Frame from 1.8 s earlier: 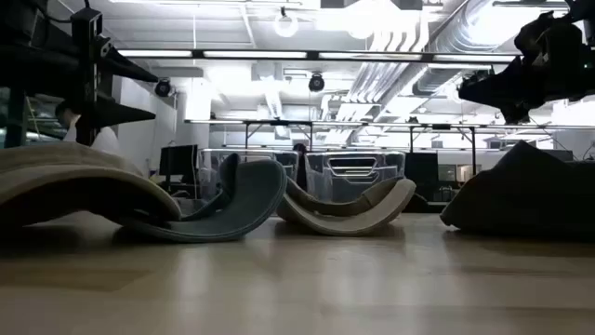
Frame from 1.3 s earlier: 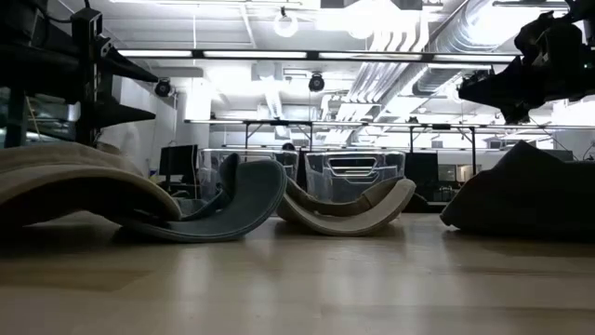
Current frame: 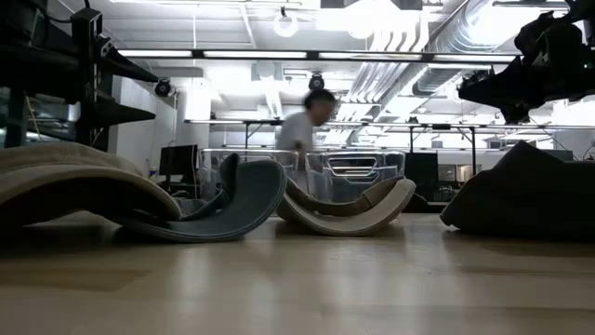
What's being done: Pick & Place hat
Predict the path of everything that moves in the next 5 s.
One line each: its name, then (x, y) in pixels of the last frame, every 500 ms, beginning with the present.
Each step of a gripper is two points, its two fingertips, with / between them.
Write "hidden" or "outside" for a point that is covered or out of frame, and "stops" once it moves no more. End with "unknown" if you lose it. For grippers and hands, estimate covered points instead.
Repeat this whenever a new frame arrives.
robot's left gripper: (154, 114)/(158, 84) (154, 114)/(158, 84) (154, 114)/(158, 84) (157, 105)/(159, 72) (158, 94)/(158, 57) (154, 55)/(151, 17) (150, 7)/outside (147, 40)/(120, 4) (140, 78)/(106, 40) (97, 98)/(10, 72) (104, 141)/(16, 140)

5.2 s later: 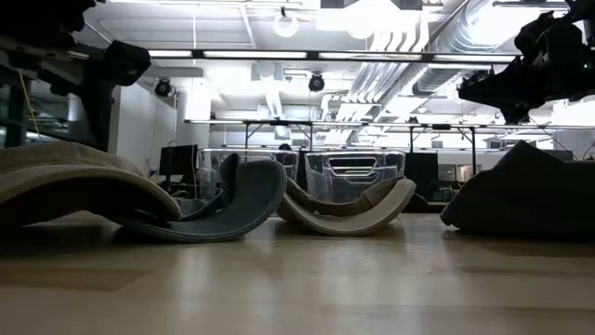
tan baseball cap: (71, 187) (71, 189) (72, 192) (82, 193) (93, 128) (103, 95) (115, 63) (172, 64) (224, 65) (255, 52) (260, 74)
robot's left gripper: (98, 142)/(2, 141) (122, 169)/(39, 174) (110, 186)/(41, 193) (100, 187)/(97, 187) (111, 121)/(110, 121) (131, 68)/(130, 68) (141, 69)/(141, 69) (196, 59)/(196, 59) (227, 70)/(227, 70) (256, 45)/(256, 45) (254, 75)/(254, 75)

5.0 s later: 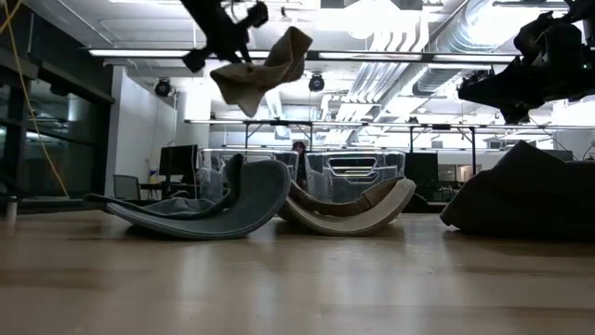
tan baseball cap: (260, 74) (260, 111) (247, 141) (245, 153) (243, 165) (241, 175) stops
robot's left gripper: (254, 75)/(254, 75) (251, 112)/(251, 112) (239, 135)/(239, 135) (239, 140)/(239, 140) (237, 161)/(237, 161) (232, 163)/(232, 163) (233, 163)/(234, 163) (225, 163)/(242, 162) (236, 143)/(254, 140) (252, 117)/(270, 112) (267, 107)/(286, 99)

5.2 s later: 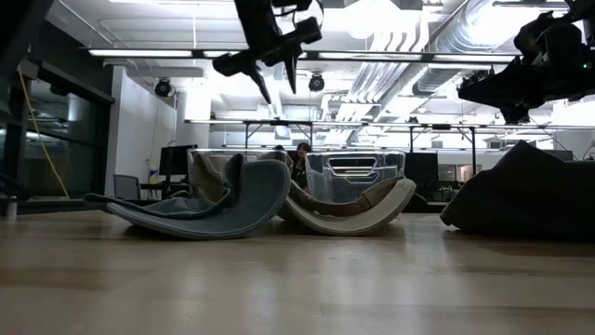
blue-gray baseball cap: (198, 203) (198, 203) (198, 203) (198, 203) (198, 203) (198, 203) (198, 203) (198, 203) (200, 203) (211, 204) (218, 203)
beige cap with brown inner band: (345, 206) (345, 206) (345, 206) (345, 206) (345, 206) (345, 206) (345, 206) (345, 206) (347, 206) (354, 207) (357, 207)
robot's left gripper: (271, 102)/(291, 94) (279, 98)/(303, 90) (267, 108)/(293, 103) (212, 99)/(240, 101) (157, 107)/(186, 108) (96, 156)/(128, 152) (82, 205)/(122, 194) (114, 205)/(160, 185) (114, 224)/(162, 199) (129, 215)/(165, 194) (144, 206)/(145, 206)

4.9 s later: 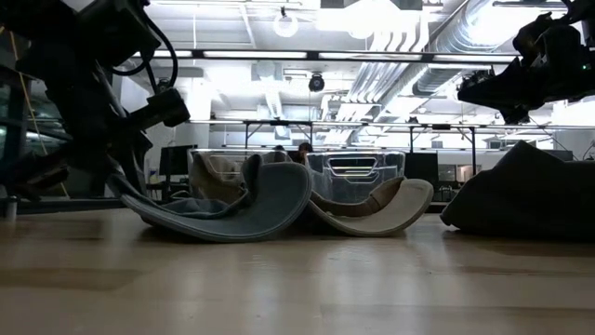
blue-gray baseball cap: (218, 203) (220, 202) (223, 190) (213, 178) (203, 167) (203, 166) (187, 141) (195, 125) stops
robot's left gripper: (145, 206)/(146, 205) (149, 201)/(149, 201) (158, 164)/(158, 164) (177, 109)/(177, 109) (174, 101)/(174, 101) (176, 99)/(176, 99) (181, 70)/(181, 70) (190, 52)/(190, 52) stops
robot's right gripper: (459, 95)/(459, 95) (459, 95)/(459, 95) (459, 95)/(459, 95) (459, 95)/(459, 95) (458, 93)/(458, 93) (443, 77)/(443, 77) (385, 42)/(384, 44) (308, 32)/(304, 46) (264, 62)/(265, 71) (256, 69)/(260, 77) (246, 78)/(252, 89)

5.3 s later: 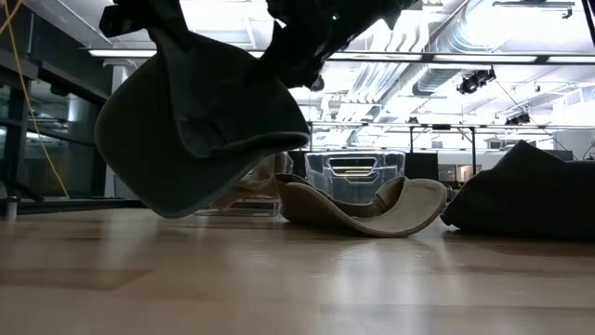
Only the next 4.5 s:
blue-gray baseball cap: (196, 122) (198, 122) (198, 123) (199, 125) (200, 126) (210, 123) (257, 114) (283, 77) (316, 65) (329, 67)
robot's left gripper: (191, 52)/(191, 52) (191, 52)/(191, 52) (190, 53)/(191, 53) (183, 61)/(195, 46) (162, 55)/(177, 37) (148, 34)/(163, 10) (148, 52)/(159, 22) (153, 56)/(162, 27) (151, 68)/(156, 38) (142, 44)/(138, 7)
robot's right gripper: (245, 77)/(250, 87) (249, 83)/(249, 84) (248, 82)/(248, 82) (248, 82)/(248, 83) (249, 83)/(249, 83) (250, 82)/(250, 83) (269, 46)/(269, 47) (297, 15)/(297, 15) (322, 11)/(323, 11) (335, 36)/(336, 36)

